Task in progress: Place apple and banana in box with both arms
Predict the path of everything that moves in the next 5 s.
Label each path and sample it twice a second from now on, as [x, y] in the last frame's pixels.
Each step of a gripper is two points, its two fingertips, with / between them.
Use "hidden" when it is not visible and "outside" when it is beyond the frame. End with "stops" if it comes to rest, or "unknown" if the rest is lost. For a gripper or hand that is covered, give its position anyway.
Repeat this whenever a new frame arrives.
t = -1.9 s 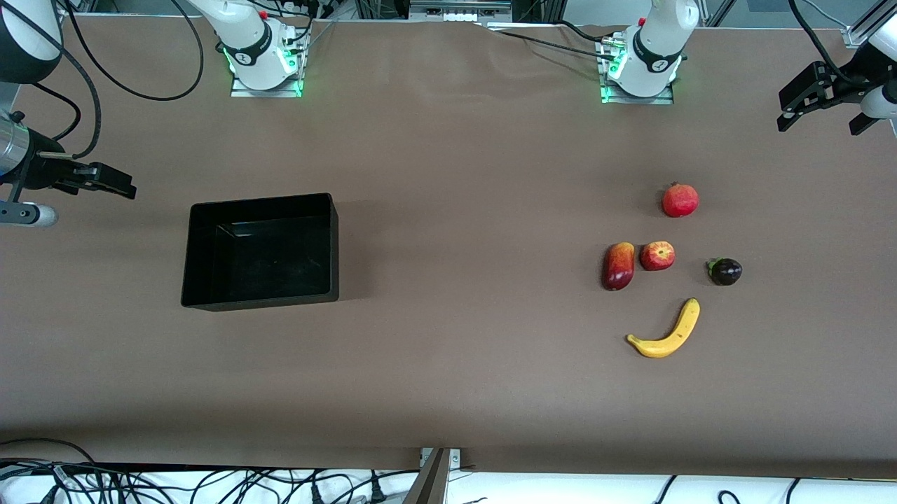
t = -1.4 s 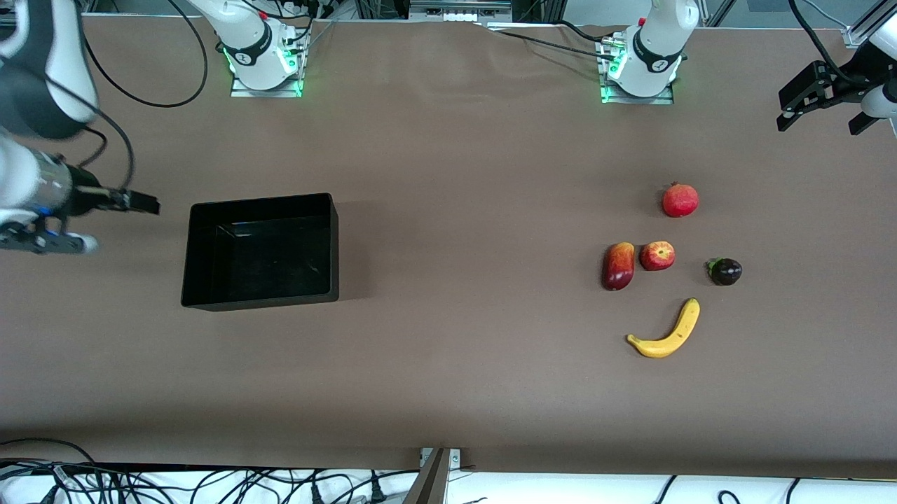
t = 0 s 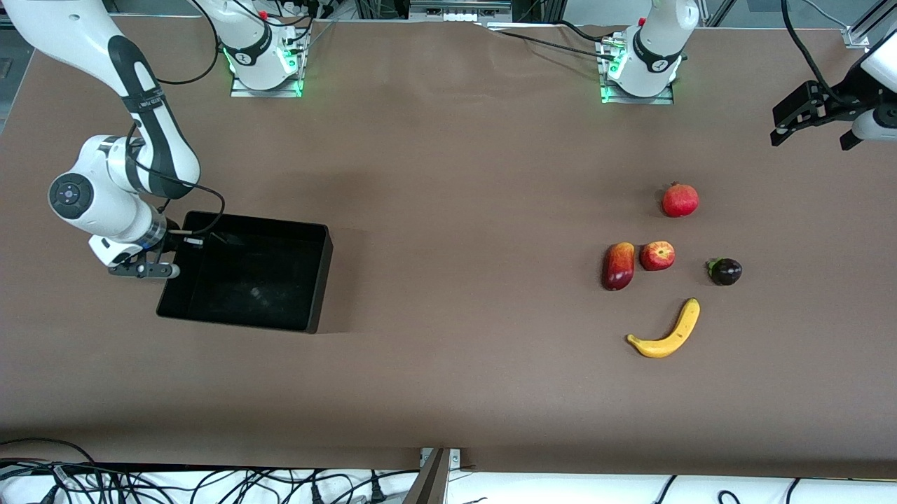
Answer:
black box: [245, 272] [301, 273] [436, 259] [509, 244] [529, 227] stops
robot's left gripper: [774, 141]/[837, 146] [750, 150]/[808, 155] [740, 157]/[795, 158] [752, 157]/[806, 156] [754, 155]/[809, 155] [754, 156]/[808, 155] [734, 192]/[785, 191] [686, 240]/[728, 244] [651, 244]/[689, 251] [641, 247]/[677, 255] [642, 251]/[666, 257]
robot's right gripper: [194, 252]/[196, 252] [241, 258]/[242, 258] [370, 235]/[371, 235] [443, 227]/[445, 227] [455, 216]/[457, 216] [459, 231]/[474, 230] [429, 223]/[470, 222] [300, 231]/[349, 232] [190, 246]/[243, 249] [99, 228]/[151, 228] [98, 212]/[150, 211]

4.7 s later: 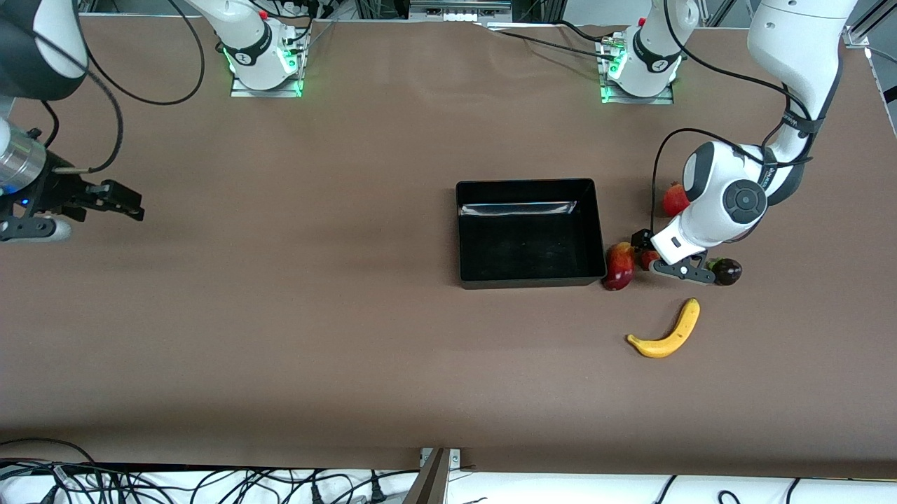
red-yellow apple: [655, 258] [656, 259] [610, 244] hidden hidden hidden [492, 227] stops
robot's left gripper: [638, 249]/[673, 257] [644, 252]/[669, 259] [611, 239]/[639, 247] [503, 210]/[530, 213] [480, 225]/[504, 226] [475, 226]/[505, 228] [560, 231]/[601, 230] [653, 262]/[692, 277] [664, 292]/[695, 318] [663, 313]/[695, 340] [661, 320]/[684, 339]
robot's right gripper: [85, 216]/[138, 216] [93, 212]/[145, 211] [62, 213]/[116, 215] [64, 201]/[116, 203] [67, 199]/[119, 200] stops

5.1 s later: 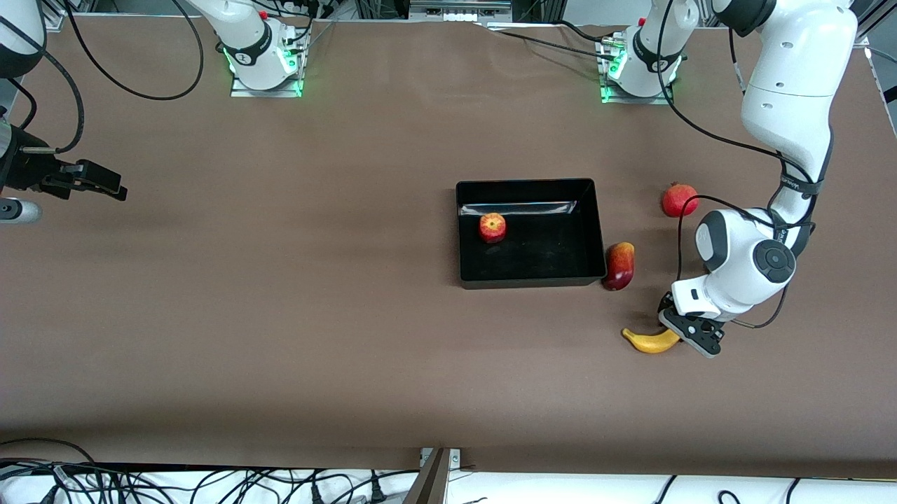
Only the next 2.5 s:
yellow banana: [663, 330] [667, 323] [600, 260] [571, 251] [554, 251] [547, 252]
robot's left gripper: [662, 323]/[682, 338] [677, 323]/[689, 332] [610, 241]/[624, 249] [569, 228]/[582, 234] [564, 237]/[576, 243] [552, 234]/[583, 251]

